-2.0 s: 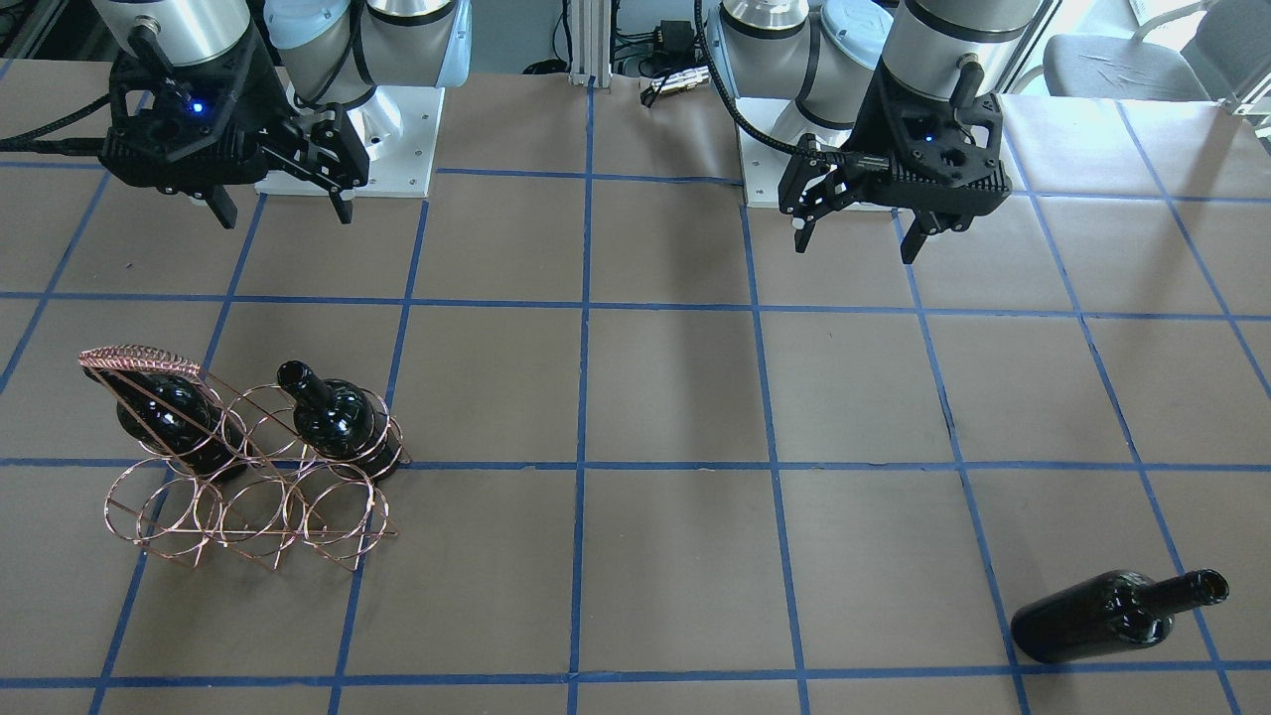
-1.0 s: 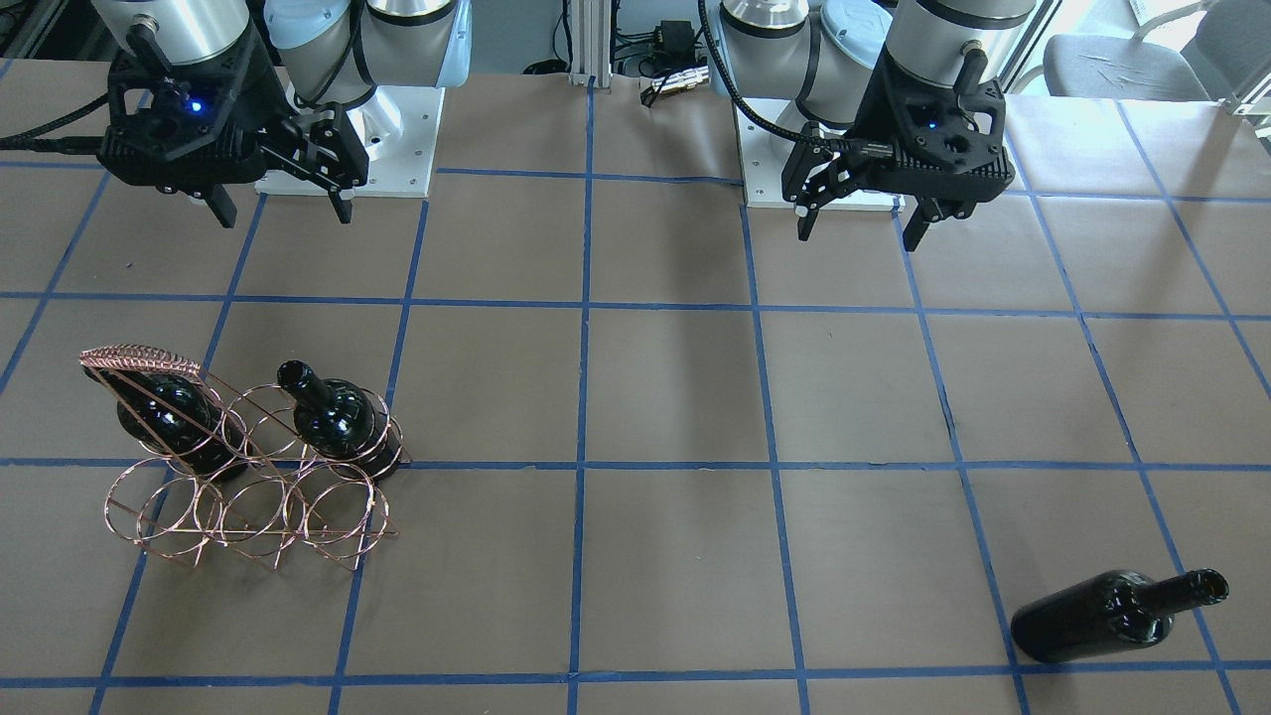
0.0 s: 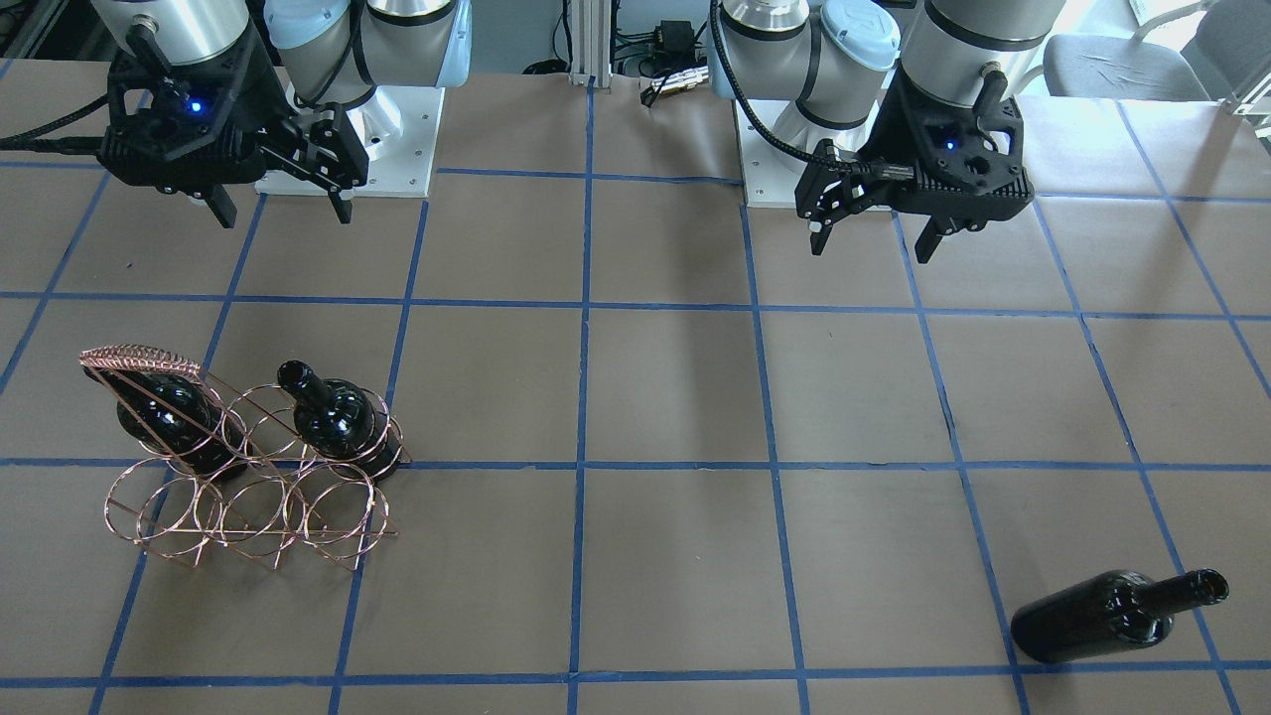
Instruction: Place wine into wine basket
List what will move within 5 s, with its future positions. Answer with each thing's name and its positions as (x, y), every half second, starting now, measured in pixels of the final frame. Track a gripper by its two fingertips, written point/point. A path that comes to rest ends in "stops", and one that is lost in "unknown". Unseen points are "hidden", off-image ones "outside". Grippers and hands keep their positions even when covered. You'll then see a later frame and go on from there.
dark wine bottle: (1104, 614) (1104, 614) (1104, 614) (1104, 614) (1104, 614) (1104, 614) (1104, 614) (1104, 611) (1103, 608) (1048, 579) (878, 493)
robot's left gripper: (919, 259)/(823, 252) (1060, 306)/(958, 295) (1209, 386)/(1104, 372) (1251, 491)/(1151, 477) (1249, 558)/(1152, 547) (1243, 574)/(1148, 564) (1241, 593)/(1146, 583) (1216, 600)/(1142, 592) (1183, 592)/(1151, 588) (1141, 566)/(1107, 564) (942, 469)/(908, 468)

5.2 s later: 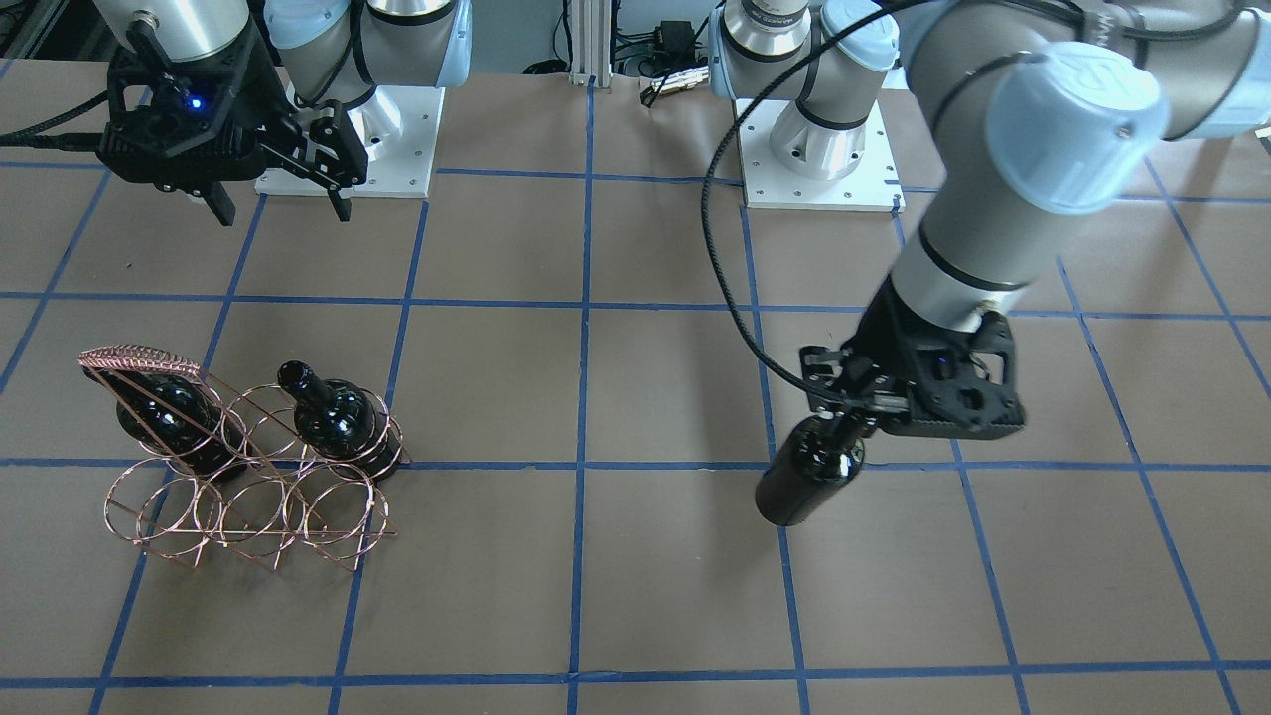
dark wine bottle: (816, 463) (716, 419) (642, 391) (625, 395) stops
robot's left gripper: (866, 432)/(833, 430) (706, 365)/(675, 362) (657, 350)/(627, 345) (647, 356)/(617, 351) (670, 345)/(600, 335) (717, 324)/(622, 317) (904, 333)/(802, 340) (1139, 322)/(1037, 332) (1187, 299)/(1082, 310) (1176, 290)/(1072, 299) (1151, 278)/(1050, 286)
robot's right gripper: (341, 218)/(233, 222) (342, 219)/(235, 222) (344, 217)/(237, 220) (344, 216)/(237, 219) (344, 218)/(237, 217) (349, 210)/(243, 210) (411, 215)/(311, 215) (590, 286)/(492, 284) (667, 336)/(580, 331) (654, 357)/(574, 352) (660, 364)/(584, 361)

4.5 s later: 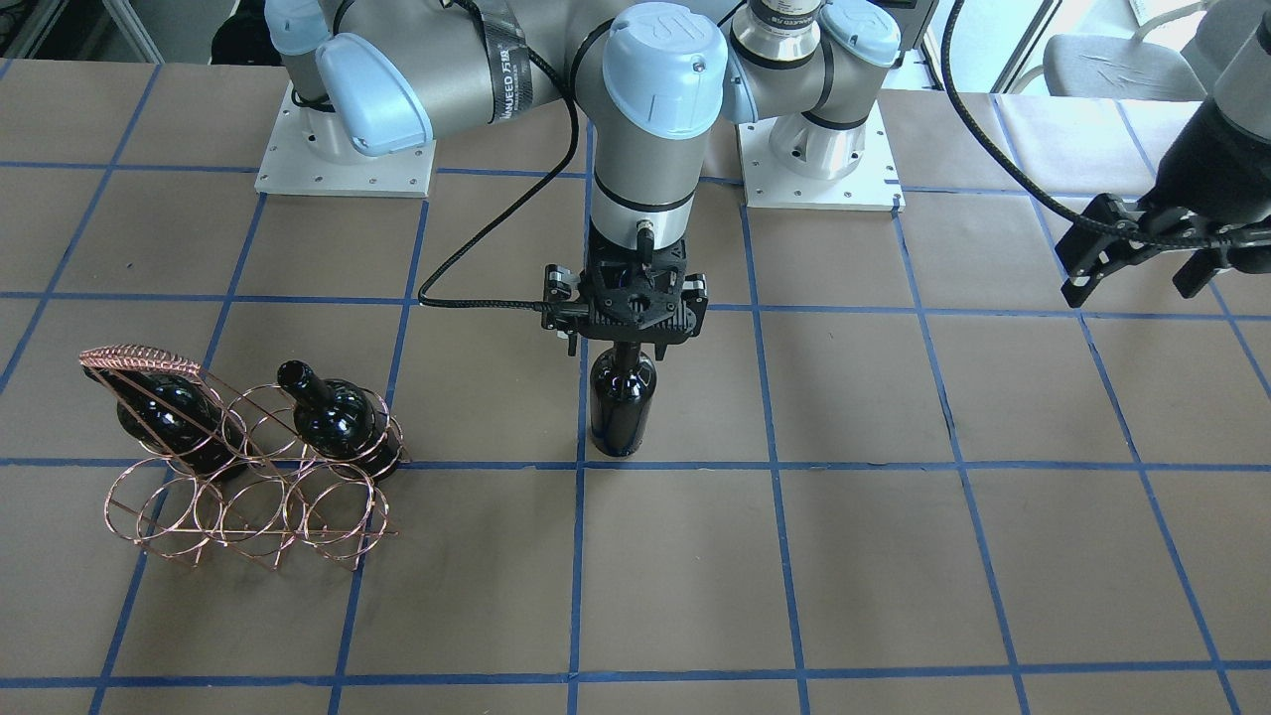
dark wine bottle: (622, 395) (622, 395) (622, 395) (597, 376) (545, 336) (494, 296) (420, 282) (313, 307) (206, 333) (204, 357) (216, 378)
robot's left gripper: (1177, 290)/(1073, 300) (1152, 278)/(1050, 286) (1144, 273)/(1043, 281) (1139, 274)/(1039, 281) (1128, 272)/(1029, 279) stops
robot's right gripper: (654, 356)/(574, 351) (659, 364)/(584, 361) (658, 364)/(590, 362) (646, 365)/(608, 364) (642, 361)/(612, 361) (601, 323)/(569, 322) (386, 176)/(347, 175) (185, 177)/(141, 176) (160, 271)/(116, 270) (180, 309)/(138, 310) (186, 326)/(145, 328)

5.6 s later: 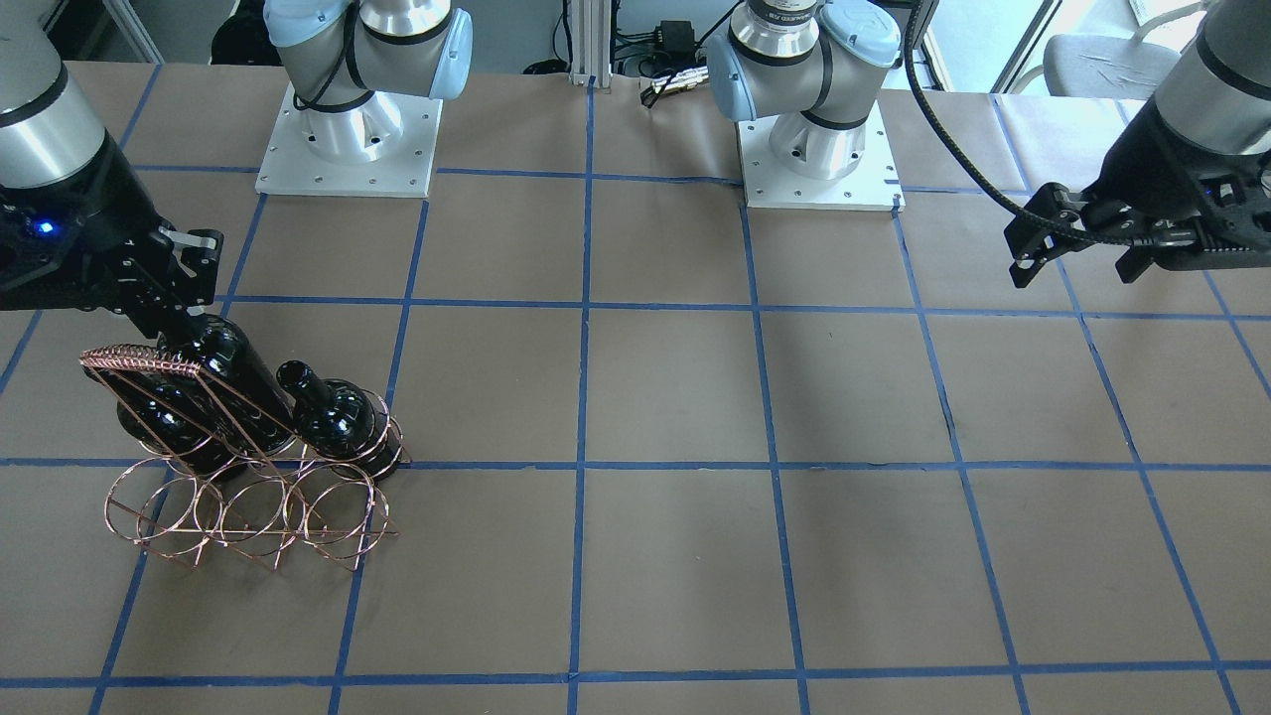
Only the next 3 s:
dark wine bottle: (222, 383) (231, 392) (238, 400) (244, 408) stops
robot's left gripper: (1117, 275)/(1019, 281) (1085, 280)/(986, 281) (1074, 280)/(973, 280) (1070, 281)/(969, 280) (1053, 284)/(954, 283) (1049, 281)/(952, 289) (1030, 274)/(933, 282)
robot's right gripper: (194, 329)/(154, 331) (202, 338)/(164, 340) (214, 368)/(177, 371) (228, 380)/(192, 382) (233, 384)/(197, 386) (250, 380)/(194, 384) (245, 322)/(134, 327)

